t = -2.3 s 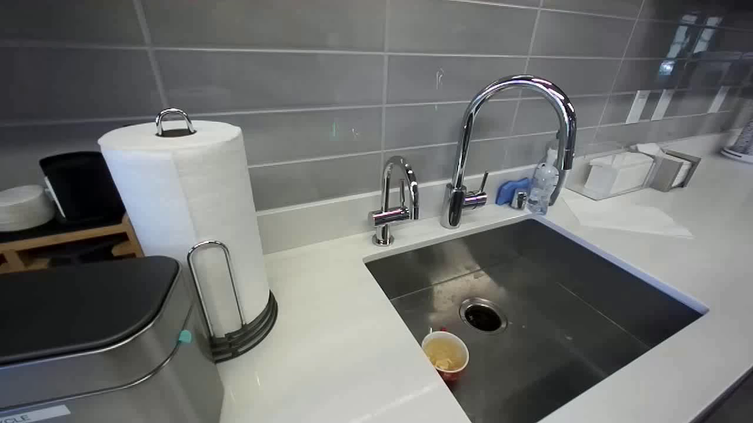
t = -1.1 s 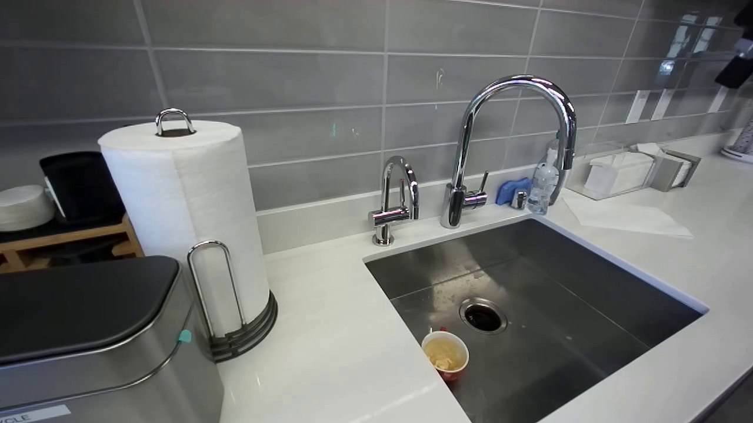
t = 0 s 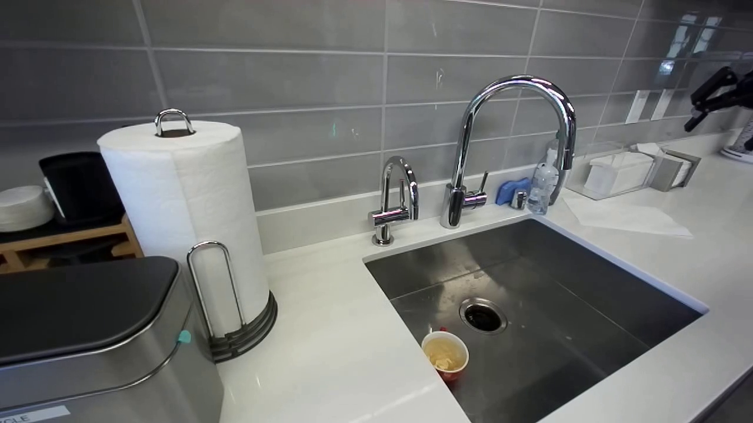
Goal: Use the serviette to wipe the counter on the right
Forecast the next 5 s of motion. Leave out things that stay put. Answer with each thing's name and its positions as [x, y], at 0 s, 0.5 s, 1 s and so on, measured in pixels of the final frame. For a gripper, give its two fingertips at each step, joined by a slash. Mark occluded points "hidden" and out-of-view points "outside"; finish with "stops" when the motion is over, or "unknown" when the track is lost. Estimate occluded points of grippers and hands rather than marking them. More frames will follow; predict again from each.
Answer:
white paper serviette: [625, 217] [625, 217] [625, 217] [625, 217] [625, 217] [625, 217] [625, 217] [625, 217] [628, 218] [640, 221] [651, 224]
gripper: [744, 147]/[688, 131] [736, 147]/[683, 132] [727, 150]/[674, 137] [679, 173]/[635, 168] [660, 192]/[622, 189] [655, 208]/[619, 205] [653, 208]/[617, 205] [642, 213]/[609, 211] [634, 218]/[608, 217] [628, 220]/[621, 219] [634, 225]/[633, 225]

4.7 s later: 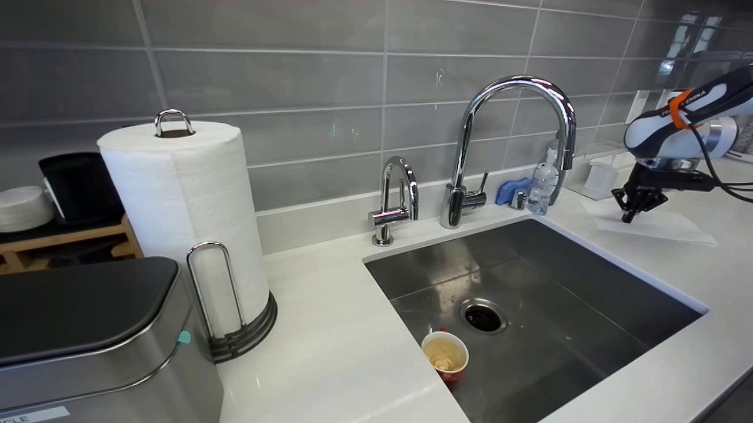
white paper serviette: [644, 222] [654, 225] [665, 228] [676, 231] [689, 234] [702, 237] [709, 241] [716, 245] [716, 247] [665, 234] [671, 233]
gripper: [629, 221]/[627, 221] [635, 226]/[635, 226] [651, 227]/[651, 227] [684, 233]/[683, 233] [705, 237]/[705, 237] [712, 241]/[711, 241] [696, 250]/[695, 249] [711, 262]/[711, 262] [734, 255]/[733, 254] [665, 236]/[665, 236] [686, 255]/[685, 255]

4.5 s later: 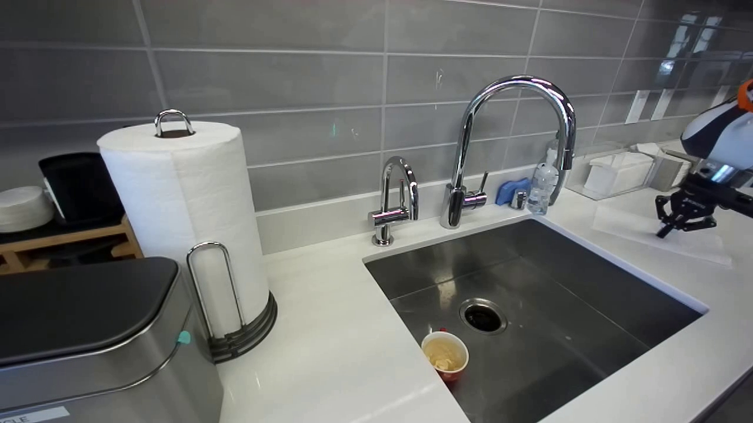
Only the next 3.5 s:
white paper serviette: [661, 233] [672, 233] [682, 234] [688, 234] [672, 229] [666, 227] stops
gripper: [662, 236]/[662, 236] [691, 256]/[690, 256] [721, 254]/[721, 254] [690, 235]/[689, 235] [670, 227]/[661, 225] [695, 203]/[665, 197] [717, 189]/[688, 189] [722, 169]/[706, 172]

